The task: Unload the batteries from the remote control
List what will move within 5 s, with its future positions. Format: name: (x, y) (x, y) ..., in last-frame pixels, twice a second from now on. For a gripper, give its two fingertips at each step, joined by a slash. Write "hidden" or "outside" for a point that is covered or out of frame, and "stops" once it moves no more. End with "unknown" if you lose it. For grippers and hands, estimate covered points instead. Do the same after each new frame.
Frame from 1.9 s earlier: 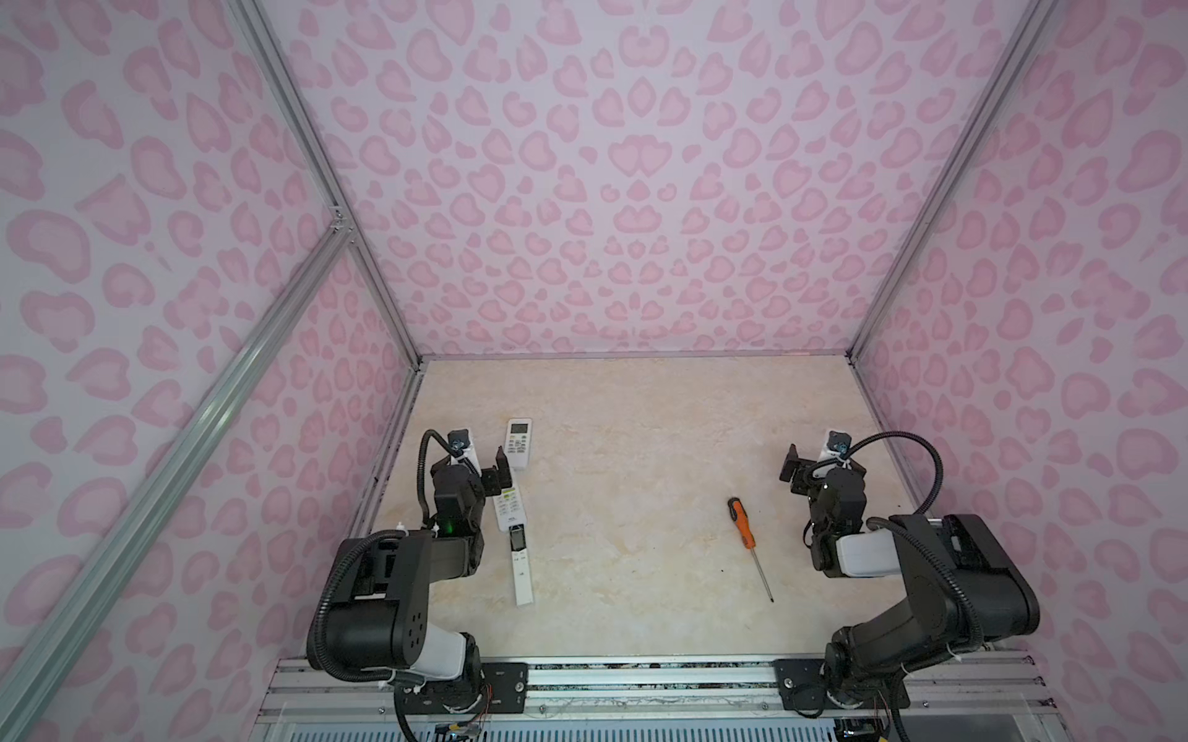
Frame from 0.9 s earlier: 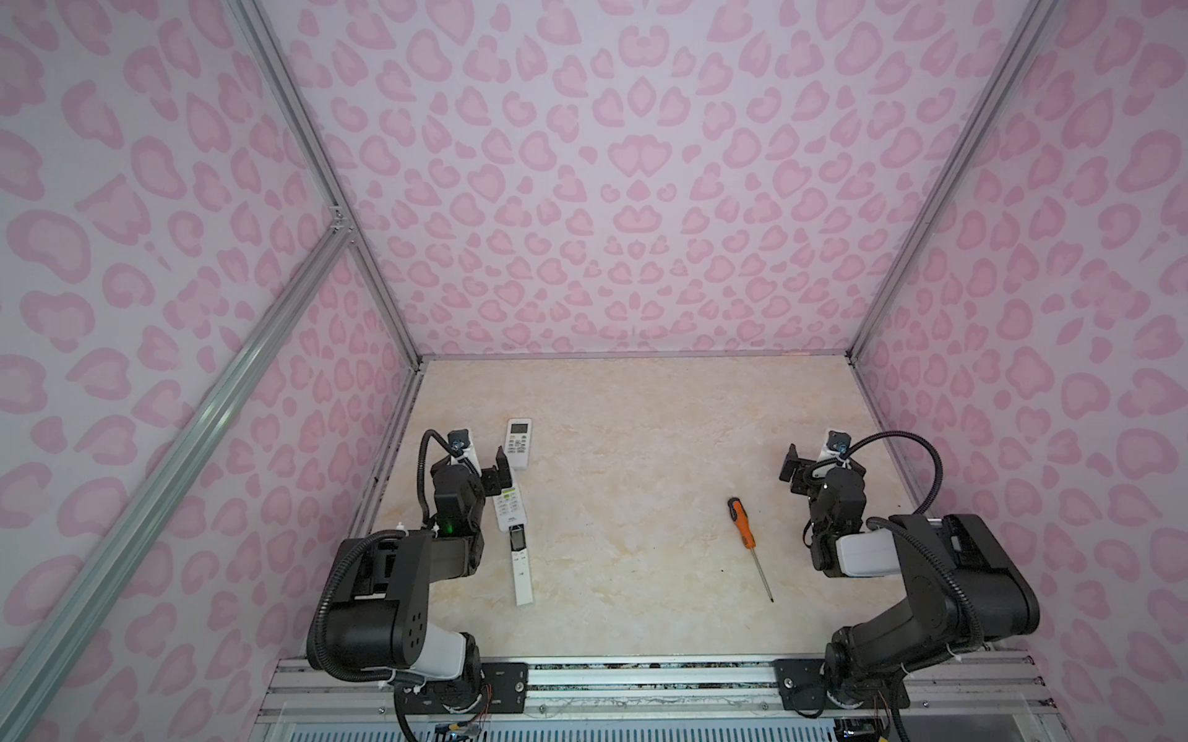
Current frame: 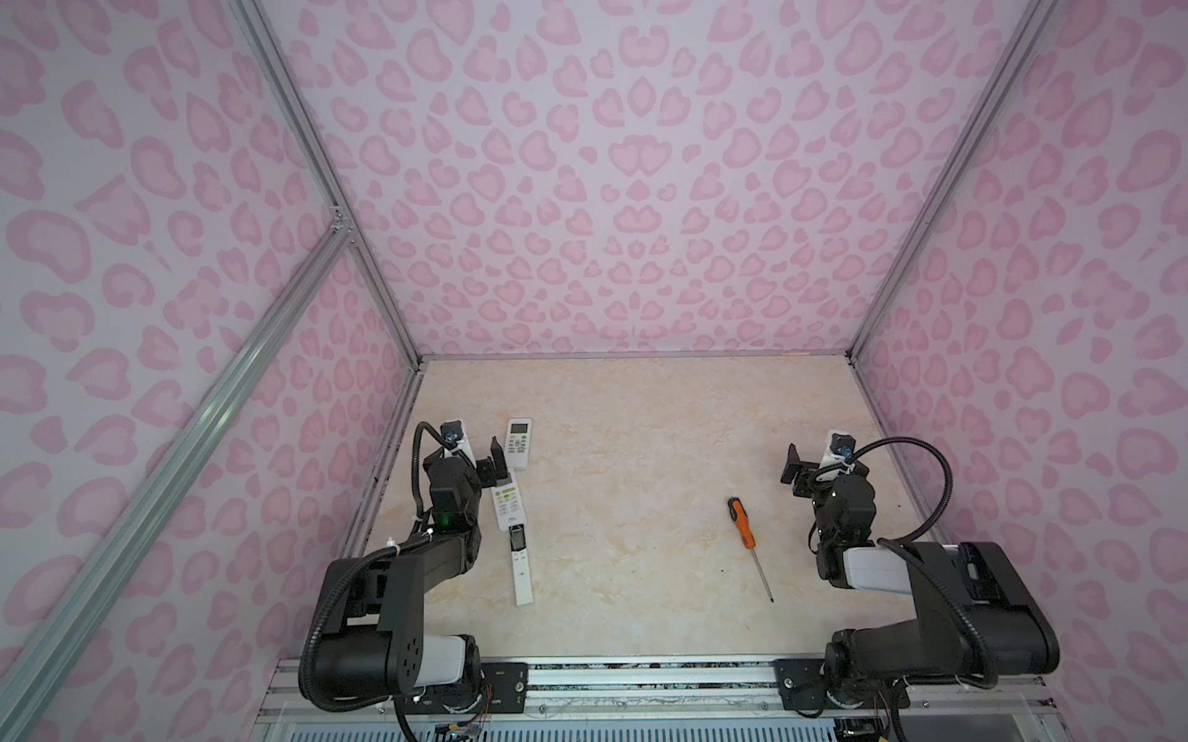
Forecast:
slim white remote control: (520, 564) (520, 564) (520, 564) (520, 564) (527, 548) (578, 484) (616, 463) (632, 457) (641, 454) (642, 451) (638, 439)
white battery cover: (520, 564) (520, 564) (520, 564) (520, 564) (527, 548) (579, 484) (617, 463) (633, 457) (643, 454) (644, 453) (652, 472)
robot's left gripper: (448, 446)/(494, 440) (445, 422)/(482, 411) (497, 549)/(531, 536) (501, 573)/(533, 559) (516, 560)/(530, 554) (574, 475)/(586, 472) (617, 462)/(626, 462) (635, 459)/(643, 457) (641, 459)/(648, 457) (643, 457)/(650, 454) (647, 451)/(653, 447)
robot's right gripper: (792, 448)/(841, 454) (765, 414)/(814, 418) (664, 460)/(703, 453) (646, 489)/(683, 483) (647, 477)/(683, 474) (666, 437)/(699, 442) (663, 398)/(675, 404) (647, 411)/(647, 412) (643, 412)/(644, 412) (637, 409)/(637, 410) (651, 408)/(651, 409)

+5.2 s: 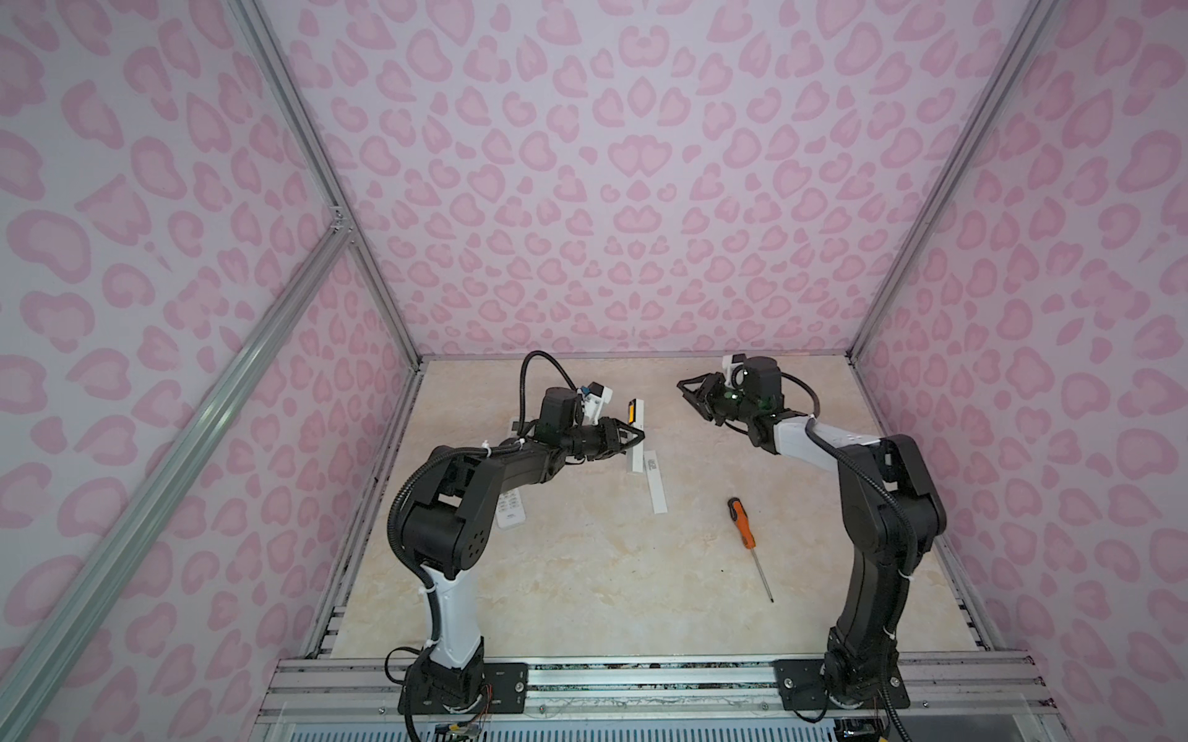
slim white remote control: (637, 434) (618, 399) (627, 384) (626, 382) (624, 421) (622, 460) (622, 505) (634, 505) stops
robot's left gripper: (638, 439)/(644, 436) (623, 402)/(627, 401) (631, 385)/(635, 386) (630, 385)/(633, 385) (608, 390)/(622, 389) (544, 413)/(581, 413) (507, 462)/(552, 460) (514, 471)/(556, 468) (521, 481)/(560, 475) (566, 495)/(596, 493) (611, 496)/(638, 495)
robot's right gripper: (677, 385)/(682, 395) (655, 403)/(662, 408) (618, 407)/(618, 404) (616, 405)/(615, 404) (625, 405)/(629, 404) (627, 471)/(636, 470) (626, 520)/(636, 517) (645, 510)/(655, 506) (637, 525)/(653, 517) (671, 495)/(695, 490) (721, 518)/(750, 515)

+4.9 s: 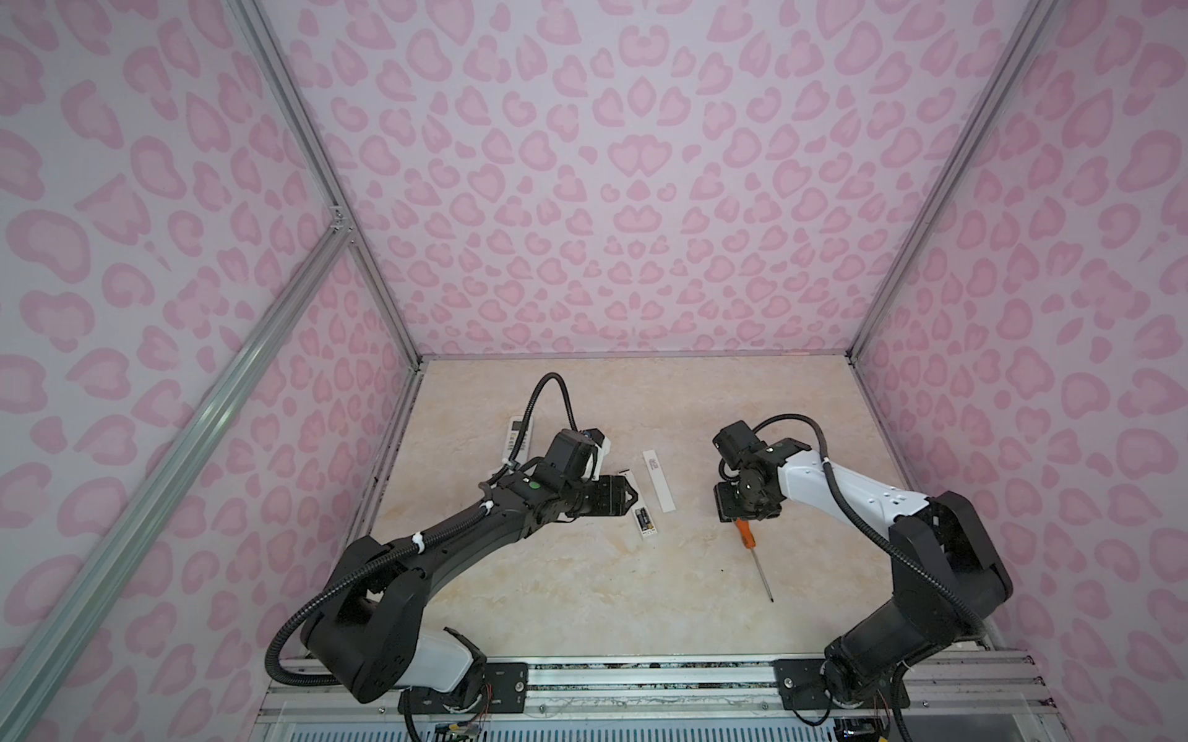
orange-handled screwdriver: (750, 545) (746, 542) (732, 523) (707, 480) (686, 445) (679, 433) (669, 423) (661, 429) (655, 438) (652, 449) (650, 460)
robot's left gripper: (609, 498)/(636, 497) (606, 492)/(634, 491) (611, 475)/(640, 479) (664, 481)/(693, 494) (669, 481)/(688, 488) (677, 481)/(681, 483) (668, 468)/(669, 469) (649, 468)/(650, 469) (636, 465)/(638, 466) (602, 454)/(630, 471) (591, 493)/(614, 487)
robot's right gripper: (722, 515)/(752, 512) (722, 517)/(735, 516) (720, 483)/(730, 484) (703, 430)/(711, 433) (685, 416)/(691, 418) (677, 402)/(681, 402) (669, 398)/(690, 404) (663, 400)/(685, 408) (654, 412)/(662, 415) (666, 417)/(675, 419) (646, 439)/(657, 436)

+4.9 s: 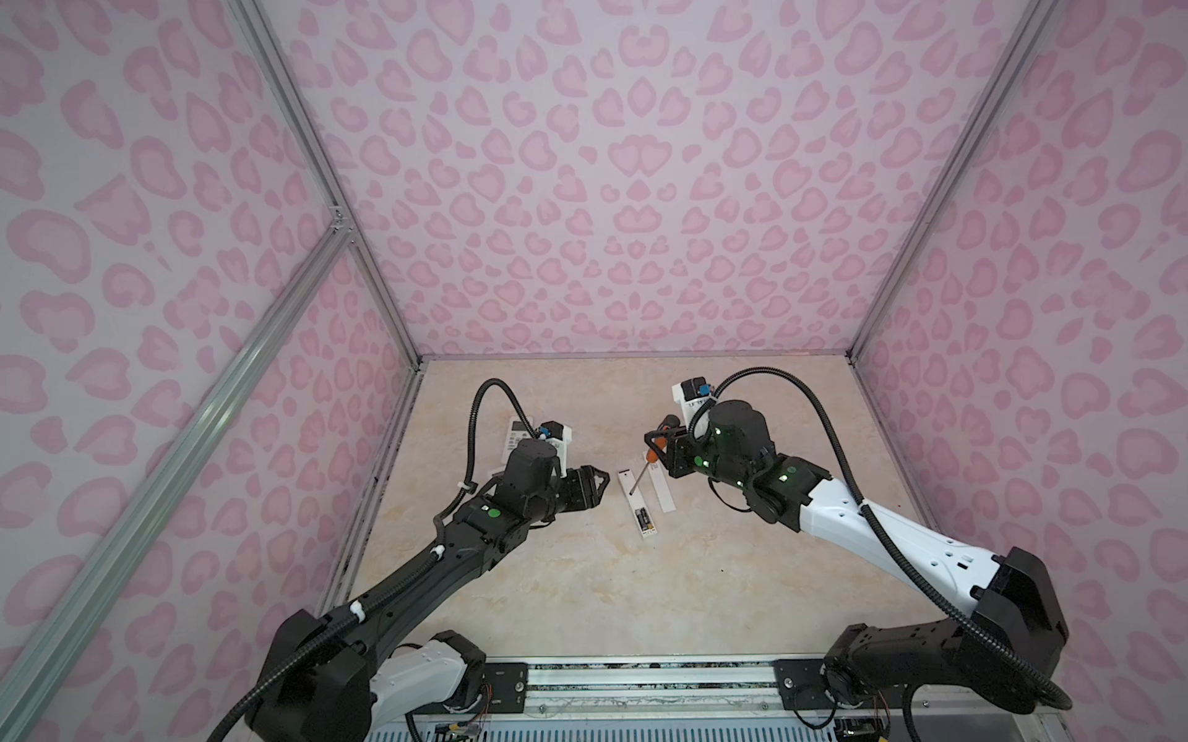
robot's left gripper: (586, 481)/(610, 478) (608, 508)/(624, 499) (623, 505)/(634, 498) (623, 510)/(632, 505) (625, 515)/(634, 510) (627, 511)/(635, 505) (630, 511)/(637, 506) (633, 509)/(640, 505) (635, 508)/(640, 504) (635, 508)/(640, 505) (628, 514)/(637, 507)
robot's right gripper: (648, 436)/(659, 433) (647, 447)/(658, 443) (651, 454)/(662, 451) stops

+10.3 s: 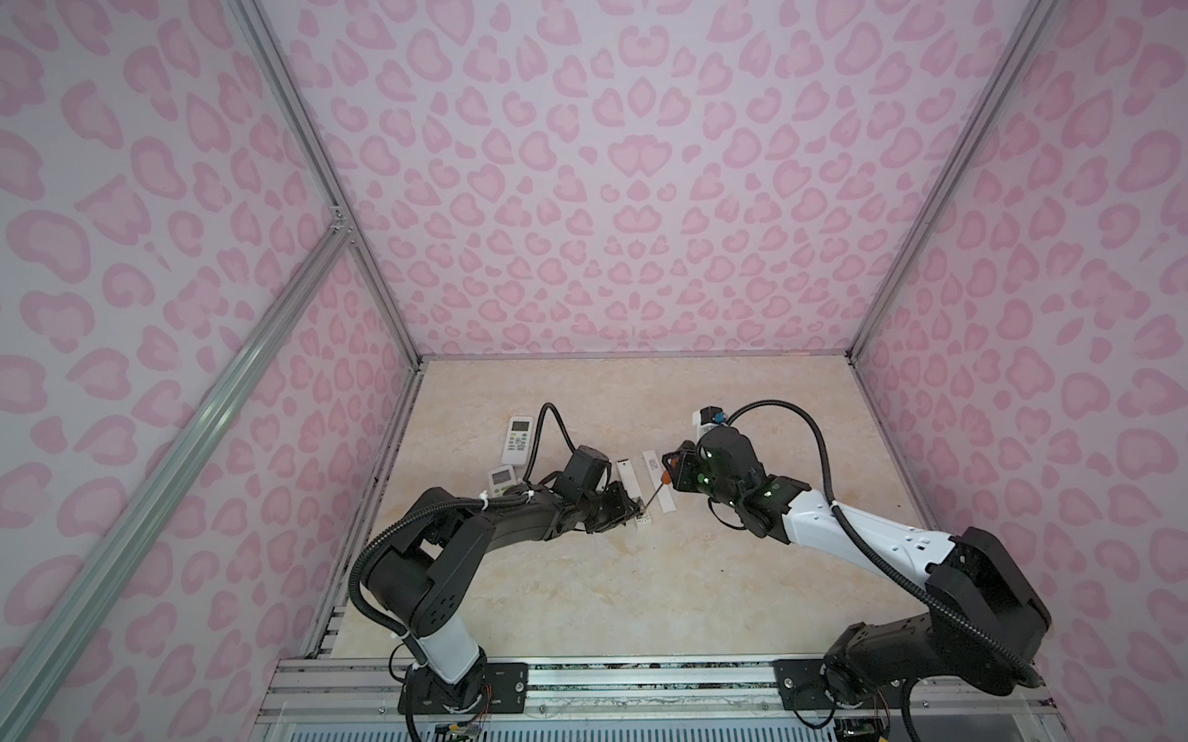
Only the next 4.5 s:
orange-handled screwdriver: (666, 475) (664, 473) (659, 470) (652, 469) (643, 467) (636, 467) stops
robot's left gripper: (633, 512)/(639, 509) (623, 511)/(629, 508) (617, 512)/(622, 509) (615, 512)/(620, 509) (617, 510)/(622, 508) (613, 513)/(617, 510) (600, 511)/(607, 507) (596, 500)/(603, 496) (606, 493)/(612, 489) (605, 493)/(612, 489)
robot's right gripper: (665, 459)/(675, 460) (662, 457)/(672, 459) (657, 452)/(668, 453) (648, 451)/(659, 451) (643, 449)/(654, 448) (632, 450)/(643, 449) (630, 448)/(641, 447) (626, 444)/(637, 443) (621, 439)/(633, 438) (632, 441)/(644, 440)

